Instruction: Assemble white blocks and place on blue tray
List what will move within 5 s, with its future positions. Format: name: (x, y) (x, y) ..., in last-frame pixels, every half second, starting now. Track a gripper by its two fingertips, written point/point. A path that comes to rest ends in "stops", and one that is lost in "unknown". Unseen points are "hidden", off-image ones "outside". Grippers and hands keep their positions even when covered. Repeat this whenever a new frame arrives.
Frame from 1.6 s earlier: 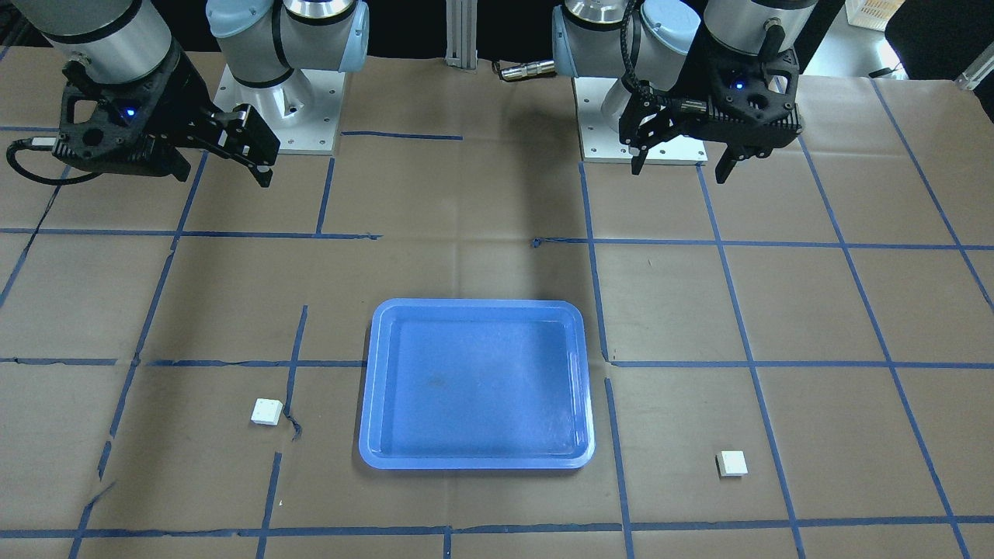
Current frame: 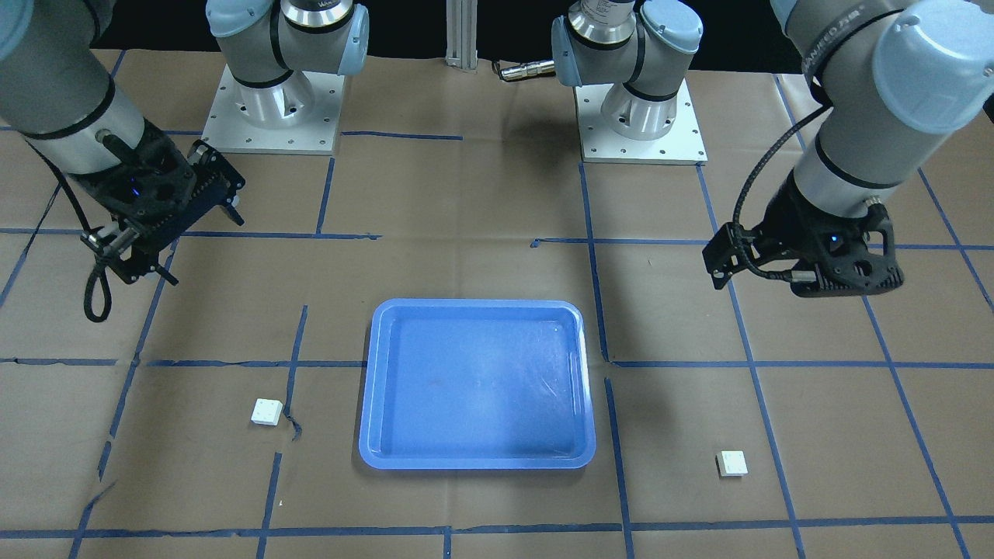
small white block: (267, 411) (267, 411) (267, 411) (267, 411) (267, 411) (267, 411) (267, 411) (267, 410) (253, 393) (239, 376) (241, 353)
small white block: (731, 463) (731, 463) (731, 463) (731, 463) (731, 463) (731, 463) hidden (568, 414) (539, 402) (511, 390) (499, 381)
robot's left gripper: (788, 279)/(716, 282) (787, 388)/(719, 386) (766, 462)/(706, 459) (758, 473)/(702, 470) (742, 474)/(710, 472) (738, 474)/(715, 467) (646, 452)/(629, 434) (547, 416)/(541, 394) (496, 384)/(494, 363) (489, 387)/(487, 366) (492, 390)/(488, 344)
robot's right gripper: (239, 225)/(178, 277) (221, 290)/(192, 353) (238, 332)/(218, 394) (263, 361)/(246, 419) (271, 365)/(256, 422) (271, 378)/(255, 435) (276, 386)/(263, 433) (276, 400)/(270, 424) (270, 399)/(263, 421) (245, 381)/(237, 404) (251, 330)/(244, 352)

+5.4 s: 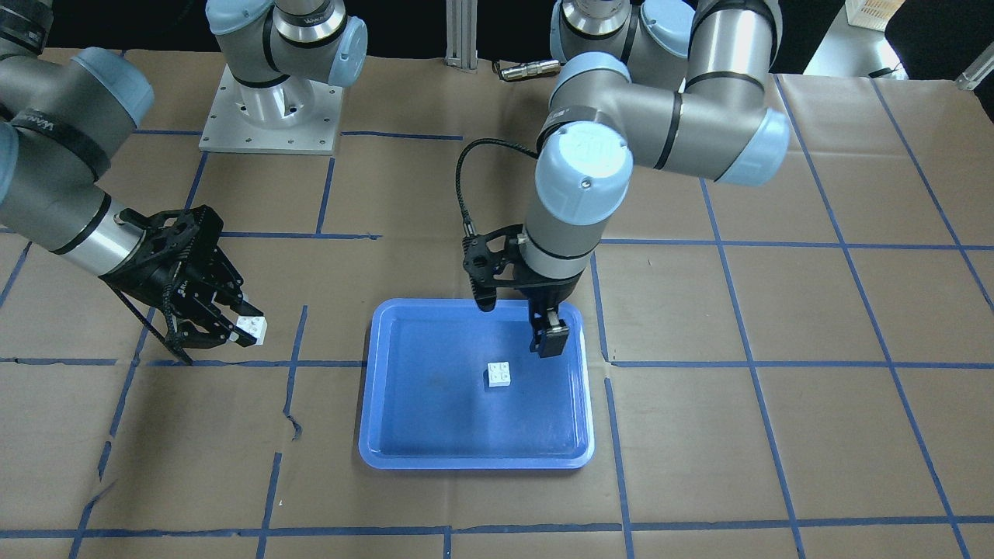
small white block: (252, 329) (333, 351) (403, 368) (442, 372) (465, 373) (473, 370) stops
robot's left gripper: (533, 346)/(519, 289) (608, 255)/(569, 201) (634, 220)/(583, 171) (651, 209)/(579, 179) (671, 207)/(592, 197) (685, 201)/(606, 200) (699, 195)/(620, 190) stops
robot's right gripper: (263, 322)/(257, 344) (327, 339)/(322, 361) (417, 358)/(413, 379) (460, 368)/(458, 388) (474, 364)/(473, 384) (485, 359)/(484, 378) (487, 359)/(486, 378) stops

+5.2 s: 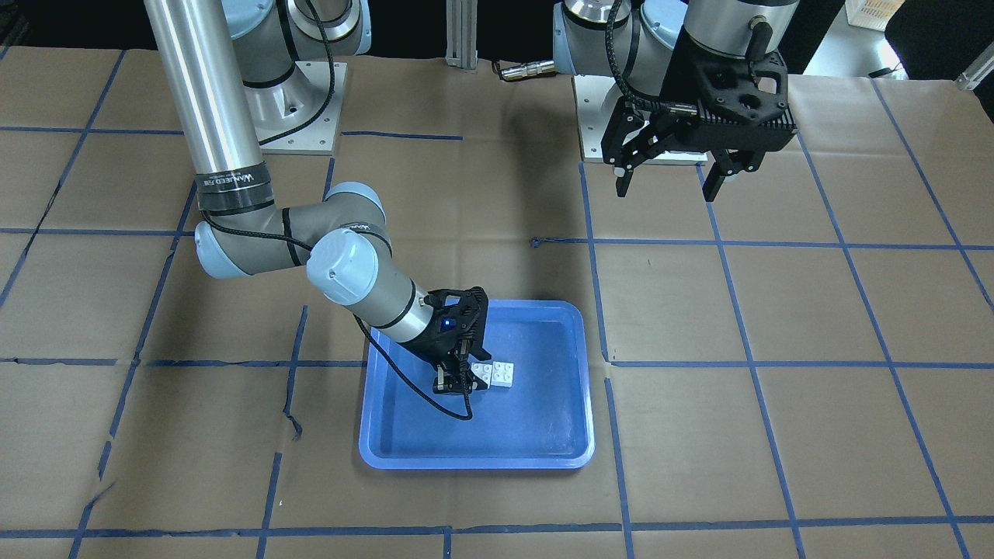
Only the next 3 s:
robot's right gripper: (489, 360)/(485, 387) (488, 359)/(484, 387) (479, 348)/(464, 401) (412, 332)/(378, 384) (325, 293)/(268, 333) (280, 232)/(205, 237) (263, 186)/(182, 180)

